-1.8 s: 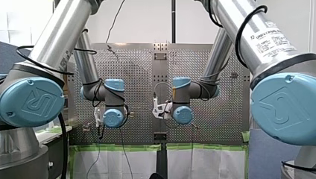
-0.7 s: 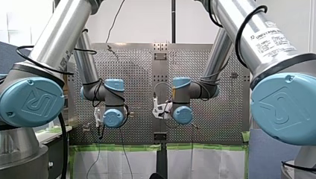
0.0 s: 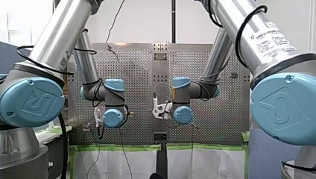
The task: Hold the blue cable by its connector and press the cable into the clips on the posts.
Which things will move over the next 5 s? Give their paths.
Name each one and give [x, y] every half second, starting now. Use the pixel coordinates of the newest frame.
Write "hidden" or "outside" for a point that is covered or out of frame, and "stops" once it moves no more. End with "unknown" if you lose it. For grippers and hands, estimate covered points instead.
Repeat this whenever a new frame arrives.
blue cable: [122, 130] [122, 130] [119, 134] [119, 133] [117, 132] [114, 128] [115, 122] [117, 118] [114, 114] [107, 110] [111, 108]
robot's left gripper: [124, 109] [124, 109] [124, 119] [123, 122] [120, 114] [117, 106] [118, 91] [116, 74] [109, 63] [101, 50] [100, 50]
robot's right gripper: [168, 106] [168, 106] [166, 114] [169, 133] [165, 122] [157, 103] [151, 82] [150, 61] [146, 63] [143, 60] [141, 49]

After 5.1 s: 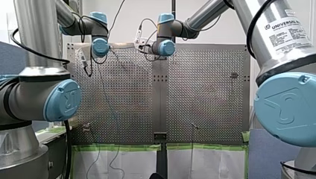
blue cable: [113, 108] [104, 107] [105, 107] [103, 106] [97, 106] stops
robot's right gripper: [141, 48] [140, 52] [139, 52] [139, 50] [142, 50] [144, 50] [146, 52] [147, 56] [149, 56] [148, 50] [149, 53]

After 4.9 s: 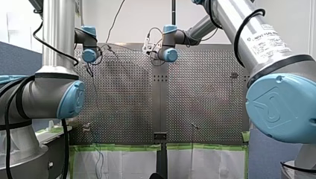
blue cable: [97, 105] [97, 105] [98, 105] [100, 105] [99, 105] [102, 105] [111, 105] [116, 105] [112, 105] [111, 105] [114, 105]
robot's left gripper: [98, 50] [98, 51] [99, 51] [98, 54] [98, 50] [98, 50] [103, 48] [104, 46] stops

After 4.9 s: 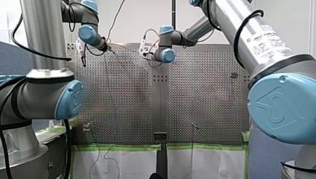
blue cable: [114, 105] [114, 105] [114, 104] [114, 103] [115, 104] [115, 104] [115, 104] [115, 104] [114, 105] [114, 105] [108, 107]
robot's left gripper: [104, 46] [103, 46] [103, 46] [105, 46] [101, 45] [101, 44] [100, 45] [95, 47] [94, 48] [94, 50] [91, 50]
robot's right gripper: [145, 55] [145, 47] [145, 44] [151, 40] [144, 50] [141, 45] [137, 39] [132, 36] [131, 43] [125, 39] [116, 37]

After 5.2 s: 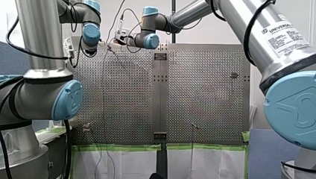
blue cable: [104, 108] [107, 112] [122, 115] [134, 118] [138, 118] [141, 118] [147, 117] [144, 117] stops
robot's left gripper: [90, 50] [94, 52] [101, 56] [103, 56] [104, 56] [105, 57] [109, 57] [115, 56] [124, 62] [132, 64] [139, 61]
robot's right gripper: [116, 39] [124, 41] [137, 50] [146, 59] [148, 56] [151, 56] [153, 51] stops

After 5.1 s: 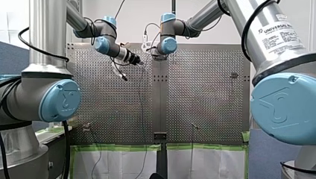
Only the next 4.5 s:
blue cable: [143, 117] [143, 117] [143, 117] [143, 117] [142, 117] [142, 117] [141, 117] [138, 117] [134, 117] [126, 113]
robot's left gripper: [140, 62] [140, 61] [142, 64] [145, 62] [146, 62] [146, 62] [146, 61] [144, 63] [138, 66] [130, 64]
robot's right gripper: [153, 52] [153, 52] [152, 52] [152, 52] [152, 52] [152, 52] [152, 52] [152, 52] [152, 55] [149, 60]

